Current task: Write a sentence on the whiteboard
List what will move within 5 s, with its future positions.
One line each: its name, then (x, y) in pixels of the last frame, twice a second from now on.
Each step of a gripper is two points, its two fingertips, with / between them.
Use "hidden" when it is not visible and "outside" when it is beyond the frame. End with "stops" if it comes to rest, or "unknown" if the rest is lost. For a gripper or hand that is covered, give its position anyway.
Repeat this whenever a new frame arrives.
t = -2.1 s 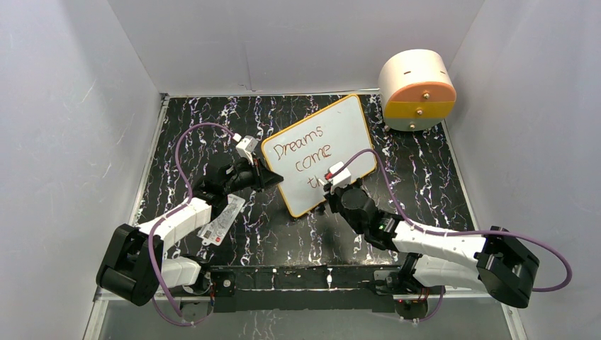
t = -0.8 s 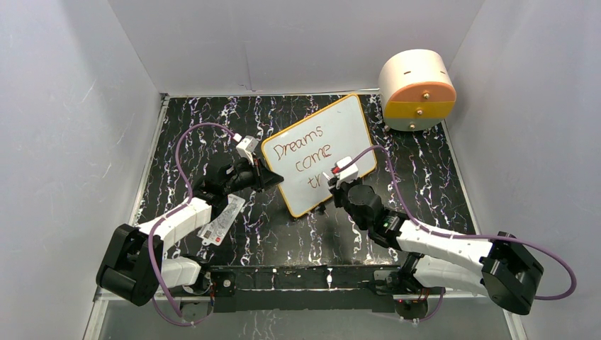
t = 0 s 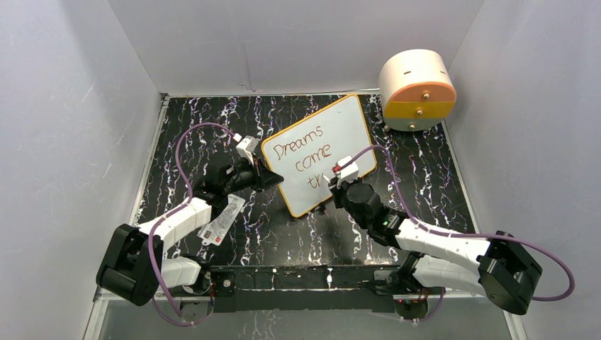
robot's right gripper: (330, 183)/(332, 182) (333, 188)/(335, 187) (336, 184)/(337, 184) (336, 180)/(338, 180) (334, 177)/(336, 176) (334, 181)/(336, 181) (336, 184)/(338, 183) (338, 185)/(340, 184) (340, 179)/(342, 178) stops

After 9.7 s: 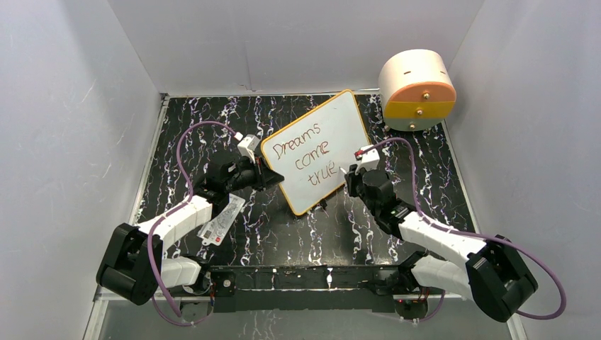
white marker pen: (349, 178) (359, 172) (365, 172) (372, 172) (372, 174) (372, 174) (372, 174) (372, 174) (370, 174) (366, 172) (359, 170)
red marker cap: hidden hidden hidden hidden (212, 167) (212, 167) (212, 167) hidden hidden hidden (241, 155)
robot's left gripper: (281, 177)/(282, 177) (274, 176)/(281, 177) (244, 159)/(263, 158) (212, 157)/(232, 152) (203, 166)/(212, 163) (207, 164)/(212, 163) (209, 169)/(214, 169) (210, 169)/(213, 168) (211, 170)/(214, 169) (221, 149)/(223, 149) (237, 161)/(240, 162)
robot's right gripper: (347, 174)/(349, 173) (357, 168)/(359, 168) (365, 170)/(367, 170) (371, 169)/(373, 169) (371, 171)/(373, 171) (371, 171)/(373, 171) (371, 171)/(373, 171) (371, 171)/(372, 171) (369, 172)/(370, 172) (366, 169)/(368, 169) (357, 170)/(359, 170)

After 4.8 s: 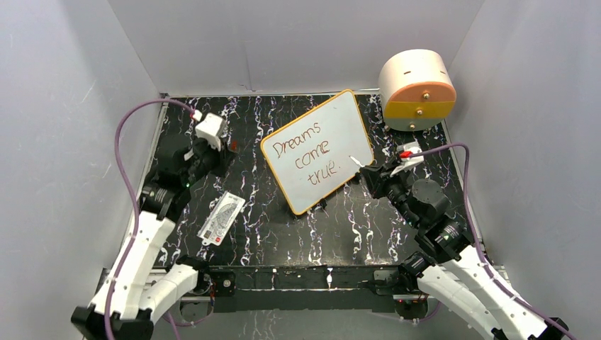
white marker pen: (363, 167) (349, 175) (334, 176) (324, 184) (318, 189) stops
red marker cap: (233, 146) (256, 172) hidden hidden hidden hidden hidden hidden hidden hidden hidden
robot's left gripper: (232, 150)/(234, 151) (254, 174)/(256, 176) (273, 187)/(273, 190) (281, 187)/(281, 190) (281, 186)/(281, 189) (281, 187)/(281, 190) (282, 187)/(282, 190) (282, 186)/(282, 189) (287, 186)/(288, 189) (292, 189)/(292, 192) (292, 190)/(293, 192)
robot's right gripper: (362, 167)/(364, 166) (347, 174)/(349, 174) (332, 175)/(333, 174) (318, 185)/(319, 184) (314, 185)/(315, 184) (312, 185)/(312, 184) (311, 184)/(312, 183) (310, 185)/(311, 184) stops

